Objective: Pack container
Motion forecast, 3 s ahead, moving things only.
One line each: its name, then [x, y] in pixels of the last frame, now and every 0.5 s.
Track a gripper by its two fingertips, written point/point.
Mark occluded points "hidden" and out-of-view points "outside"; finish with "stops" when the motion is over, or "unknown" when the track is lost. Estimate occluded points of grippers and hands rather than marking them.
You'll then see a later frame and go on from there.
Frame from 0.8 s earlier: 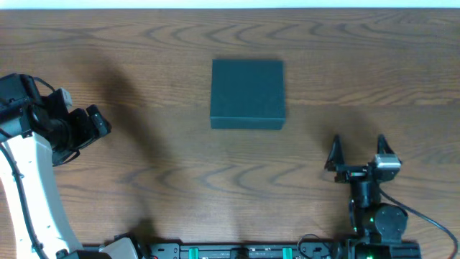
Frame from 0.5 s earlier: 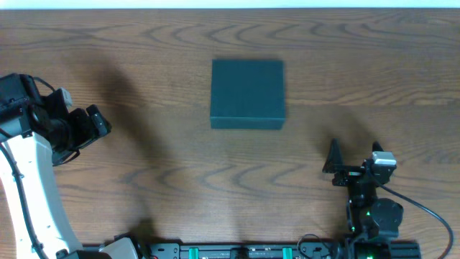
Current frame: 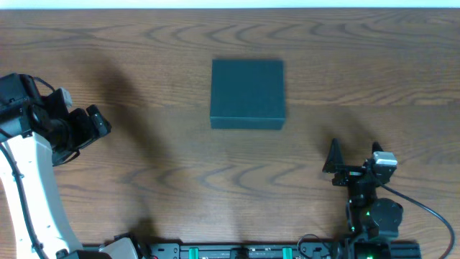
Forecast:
robot's left gripper: [76, 146]/[108, 126] [81, 111]/[121, 105] [85, 104]/[135, 110] [99, 135]/[141, 134] [103, 145]/[142, 143] stops

